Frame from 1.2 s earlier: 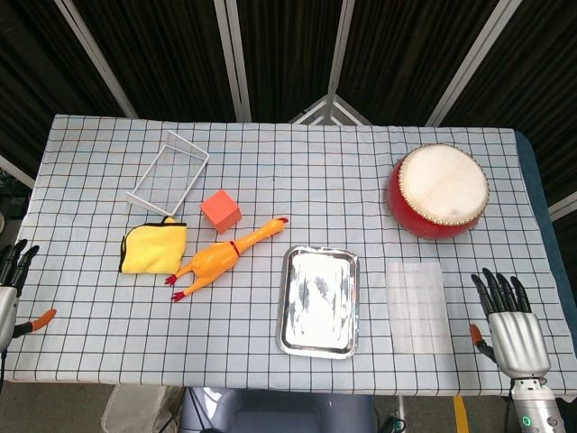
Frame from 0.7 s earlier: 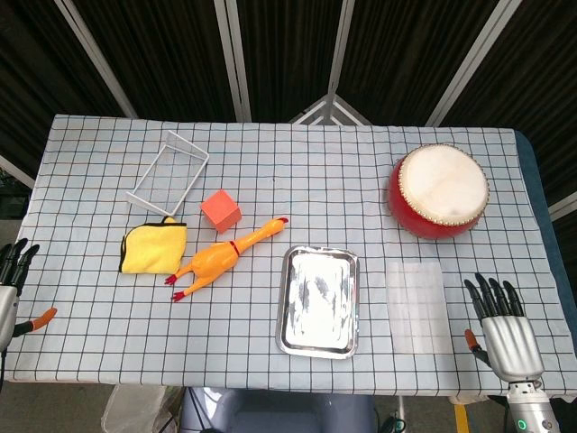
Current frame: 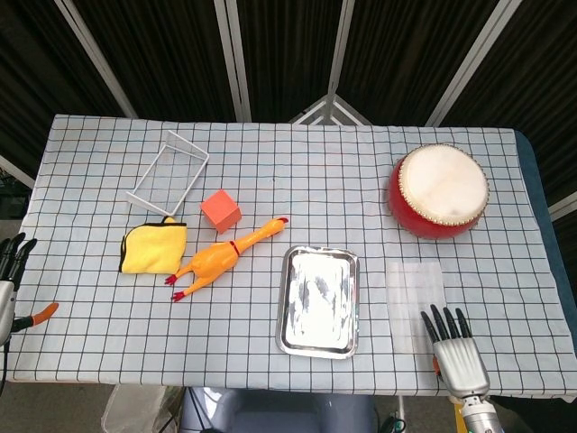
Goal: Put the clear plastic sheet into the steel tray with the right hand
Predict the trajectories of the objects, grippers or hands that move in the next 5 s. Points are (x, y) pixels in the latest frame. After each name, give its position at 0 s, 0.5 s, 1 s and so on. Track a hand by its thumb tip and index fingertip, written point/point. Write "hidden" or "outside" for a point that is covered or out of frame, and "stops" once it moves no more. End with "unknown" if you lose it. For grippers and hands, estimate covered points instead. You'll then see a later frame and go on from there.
clear plastic sheet: (417, 307) (417, 307) (417, 307) (417, 306) (417, 305) (417, 303) (416, 300) (415, 293) (413, 285) (411, 284) (366, 296)
right robot hand: (435, 358)/(423, 312) (441, 356)/(429, 311) (441, 354)/(430, 308) (439, 354)/(429, 308) (438, 354)/(428, 309) (435, 350)/(425, 304) (435, 347)/(424, 302) (440, 338)/(432, 299) (429, 327)/(426, 310) (418, 313)/(418, 308) (380, 317)/(379, 312)

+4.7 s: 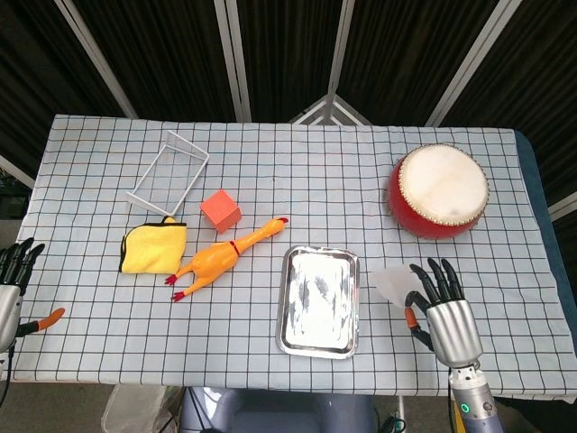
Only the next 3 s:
clear plastic sheet: (400, 285) (343, 304) (341, 307) (323, 300) (316, 298) (313, 300) (310, 301)
right robot hand: (408, 309)/(408, 304) (362, 322)/(361, 318) (358, 336)/(358, 331) (341, 331)/(339, 327) (335, 331)/(332, 327) (337, 334)/(329, 323) (364, 325)/(351, 306)

